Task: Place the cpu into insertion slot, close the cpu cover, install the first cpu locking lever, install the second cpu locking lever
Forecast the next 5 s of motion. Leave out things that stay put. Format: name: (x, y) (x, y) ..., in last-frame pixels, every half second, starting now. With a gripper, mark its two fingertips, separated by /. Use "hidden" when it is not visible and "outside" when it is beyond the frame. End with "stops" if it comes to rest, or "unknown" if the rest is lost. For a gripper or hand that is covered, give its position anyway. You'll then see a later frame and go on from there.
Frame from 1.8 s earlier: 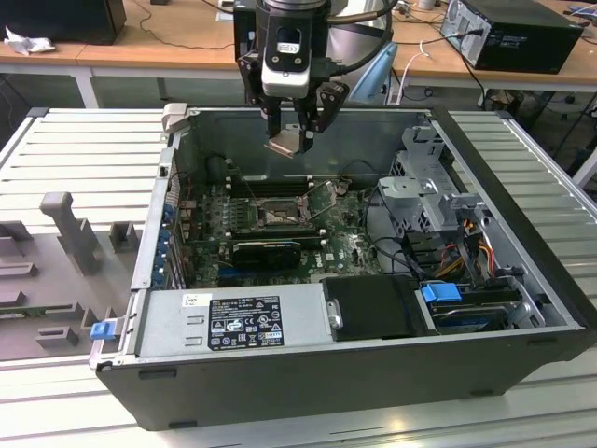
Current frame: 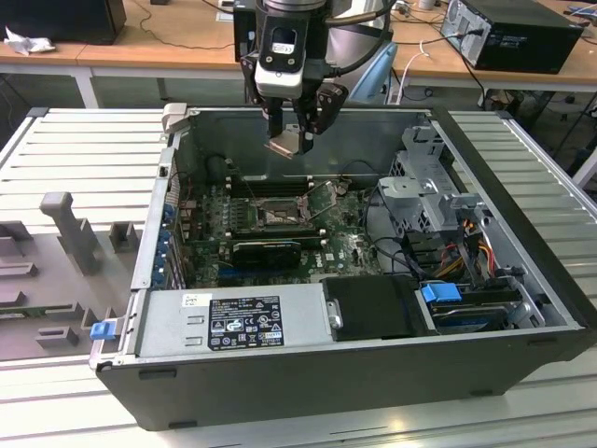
gripper: (302, 162)/(276, 148) (302, 162)/(277, 148) (302, 164)/(277, 149) (302, 166)/(277, 152) (302, 168)/(279, 153) (301, 170)/(281, 154) (301, 171)/(282, 154) (301, 173)/(282, 155) stops

